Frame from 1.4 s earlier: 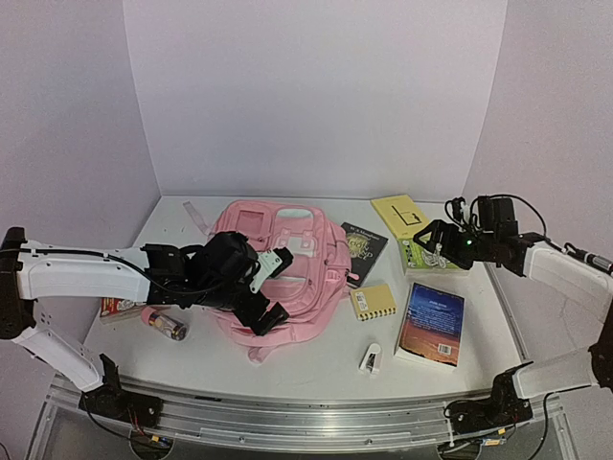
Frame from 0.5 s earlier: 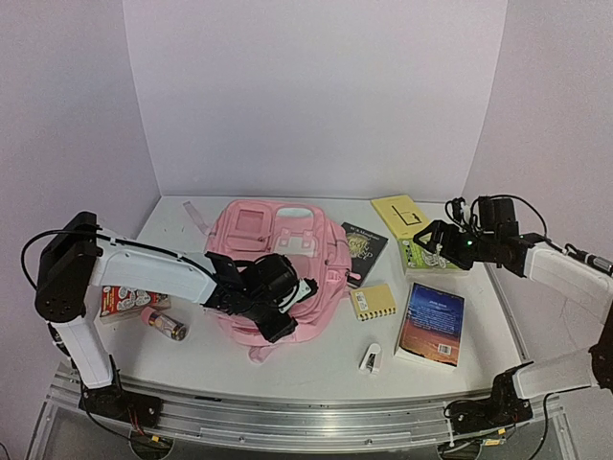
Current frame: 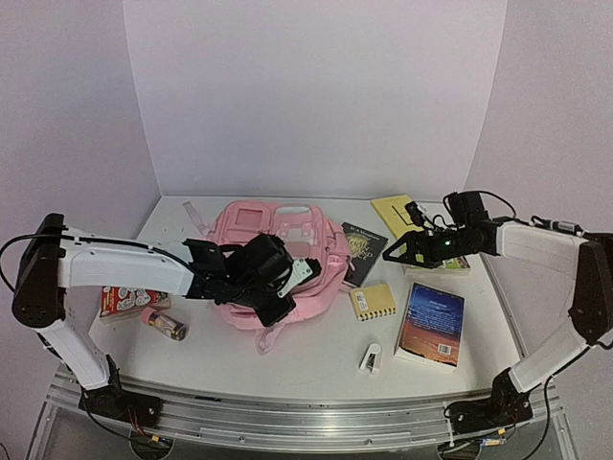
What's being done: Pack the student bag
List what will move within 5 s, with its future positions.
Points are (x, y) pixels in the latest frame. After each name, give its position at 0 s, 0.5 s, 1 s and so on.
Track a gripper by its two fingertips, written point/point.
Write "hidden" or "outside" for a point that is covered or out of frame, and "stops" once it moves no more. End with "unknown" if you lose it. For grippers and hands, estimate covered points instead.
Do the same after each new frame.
robot's left gripper: (287, 302)/(289, 304) (281, 284)/(282, 287) (277, 277)/(279, 280) (276, 276)/(278, 278) (275, 274)/(277, 277) (275, 274)/(277, 277) (273, 274)/(275, 277) (271, 279)/(273, 282) (272, 277)/(275, 280) (280, 289)/(282, 291) (283, 294)/(285, 297)
robot's right gripper: (385, 255)/(401, 259) (360, 250)/(366, 254) (351, 255)/(352, 264) (345, 247)/(344, 257) (344, 254)/(343, 261) (345, 258)/(344, 262) (344, 260)/(344, 260) (351, 269)/(351, 269) (354, 266)/(354, 266) (358, 287)/(358, 287) (341, 302)/(341, 302)

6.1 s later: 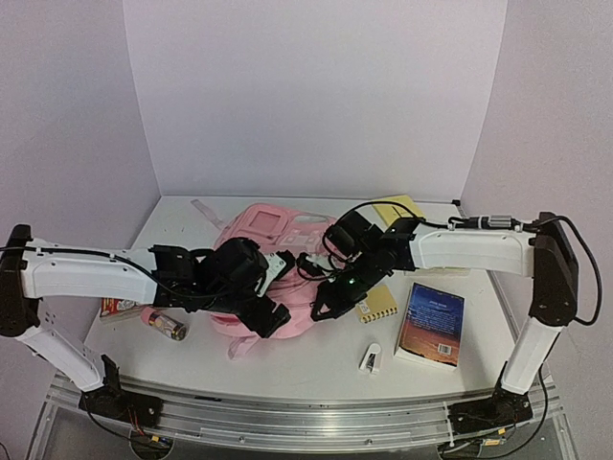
pink backpack: (277, 269) (279, 273) (285, 268) (285, 263) (275, 264) (271, 260) (260, 260) (256, 256) (259, 252) (262, 250) (265, 248)
robot's left gripper: (259, 291)/(287, 317) (254, 243)/(284, 278) (250, 249)/(268, 286) (249, 264)/(256, 279) (244, 267)/(245, 268) (261, 266)/(263, 266) (265, 267)/(267, 267) (276, 258)/(278, 257) (278, 244)/(300, 241) (248, 227)/(271, 260) (248, 252)/(253, 276)
robot's right gripper: (314, 318)/(314, 318) (331, 308)/(332, 308) (341, 290)/(341, 290) (342, 286)/(342, 286) (338, 263)/(338, 264) (338, 276)/(339, 276) (312, 301)/(313, 301) (291, 304)/(292, 303) (313, 289)/(313, 289) (326, 273)/(326, 274) (324, 273)/(325, 273)

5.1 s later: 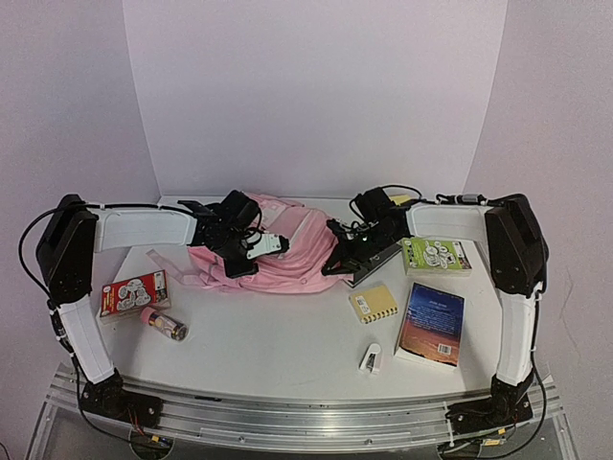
pink backpack: (265, 248) (264, 242) (267, 241) (271, 244) (273, 246) (276, 249) (278, 251) (275, 255) (273, 259) (270, 263) (270, 264)
robot's left gripper: (249, 255)/(253, 272) (245, 243)/(246, 244) (258, 248)/(259, 249) (265, 245)/(267, 246) (273, 254)/(275, 254) (281, 252)/(282, 252) (276, 253)/(278, 253) (278, 246)/(279, 246) (272, 248)/(273, 249) (265, 278)/(266, 279) (288, 219)/(317, 237)
robot's right gripper: (324, 273)/(324, 273) (315, 252)/(315, 252) (338, 270)/(339, 270) (333, 267)/(333, 267) (312, 283)/(313, 282) (286, 294)/(287, 293) (273, 292)/(273, 292) (267, 289)/(269, 287) (293, 296)/(321, 282) (364, 271)/(401, 270) (437, 274)/(471, 286)

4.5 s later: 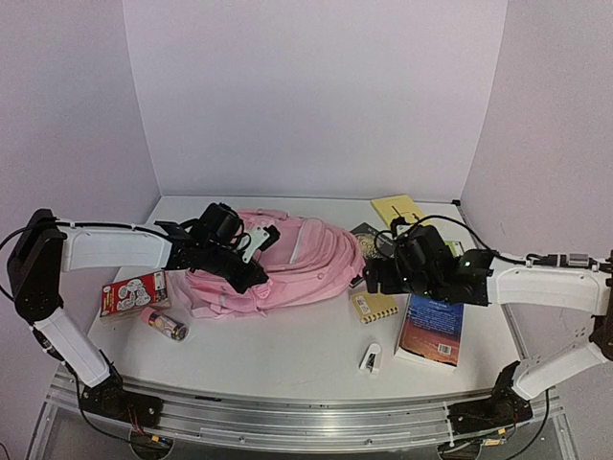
blue and orange book: (431, 326) (431, 326) (431, 326) (431, 326) (430, 324) (423, 313) (417, 298) (414, 285) stops
small yellow spiral notebook: (374, 304) (374, 304) (374, 304) hidden hidden (380, 288) hidden hidden hidden hidden hidden
robot's left gripper: (265, 278)/(266, 279) (288, 219)/(317, 237) (376, 302)/(405, 311) (391, 314)/(417, 317) (398, 325)/(411, 326) (397, 308)/(397, 307) (389, 300)/(390, 300) (393, 323)/(394, 323) stops
robot's right gripper: (364, 271)/(401, 270) (437, 274)/(471, 286) (455, 315)/(483, 336) (449, 328)/(474, 351) (439, 321)/(458, 347) (434, 310)/(445, 334) (436, 289)/(442, 310) (428, 268)/(431, 284) (419, 274)/(429, 287) (415, 288)/(427, 296) (418, 297)/(430, 303)

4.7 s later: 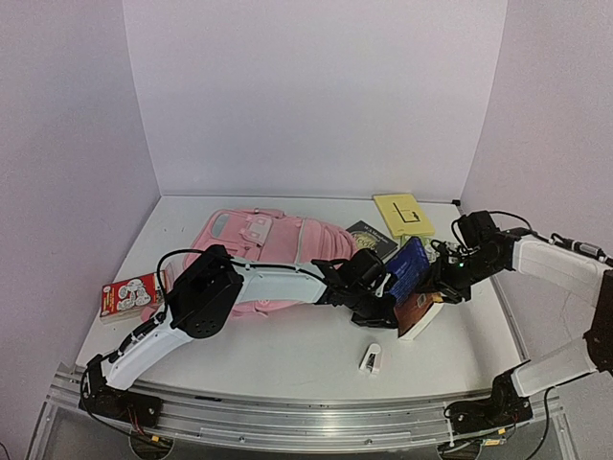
pink backpack: (266, 263) (266, 263) (266, 263) (266, 263) (265, 262) (260, 259) (257, 264) (258, 271) (255, 273) stops
blue and orange book: (413, 287) (417, 289) (432, 272) (441, 264) (440, 268) (425, 261) (411, 253) (410, 252) (410, 252) (386, 248) (371, 255)
robot's left gripper: (394, 326)/(395, 326) (394, 325)/(394, 325) (373, 290)/(405, 301) (321, 242)/(354, 255) (330, 258)/(332, 259) (330, 241)/(331, 242) (329, 247)/(331, 248) (328, 276)/(340, 285) (321, 296)/(323, 297) (324, 284)/(326, 285) (323, 284)/(325, 285)
robot's right gripper: (416, 290)/(428, 297) (423, 302)/(428, 305) (437, 288)/(443, 291) (443, 285)/(449, 288) (442, 289)/(448, 292) (432, 286)/(437, 289) (415, 270)/(420, 274) (415, 270)/(420, 274) (415, 270)/(420, 274) (396, 258)/(399, 263) (376, 269)/(380, 274)

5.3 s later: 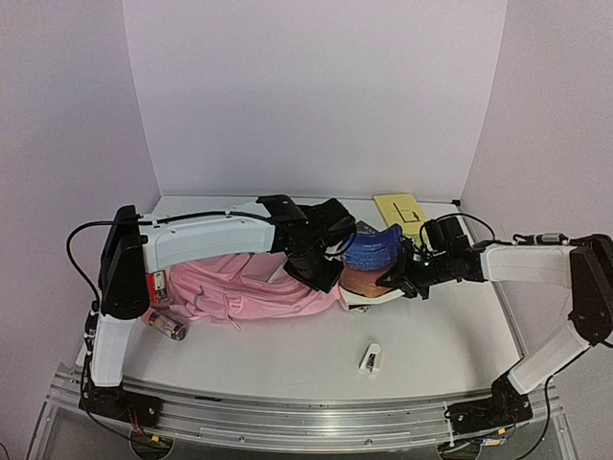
pink backpack: (252, 269) (255, 268) (258, 268) (259, 268) (260, 267) (260, 268) (250, 269) (247, 272) (249, 275) (250, 279) (251, 285)
blue and orange book: (371, 266) (375, 271) (380, 269) (355, 259) (325, 249) (287, 249) (251, 269) (249, 274) (254, 276) (256, 277) hidden
robot's left gripper: (323, 284)/(325, 284) (322, 266)/(325, 267) (314, 244)/(315, 244) (307, 221)/(308, 222) (307, 226)/(308, 226) (308, 227)/(309, 227) (308, 226)/(309, 227) (306, 233)/(307, 233) (303, 233)/(304, 234) (310, 250)/(311, 251) (335, 243)/(369, 258)
robot's right gripper: (378, 283)/(383, 287) (378, 292)/(384, 296) (382, 287)/(388, 290) (383, 274)/(387, 278) (337, 259)/(340, 266) (296, 252)/(298, 258) (258, 266)/(261, 271) (257, 276)/(268, 286) (288, 266)/(310, 278) (349, 245)/(374, 258) (404, 244)/(432, 261)

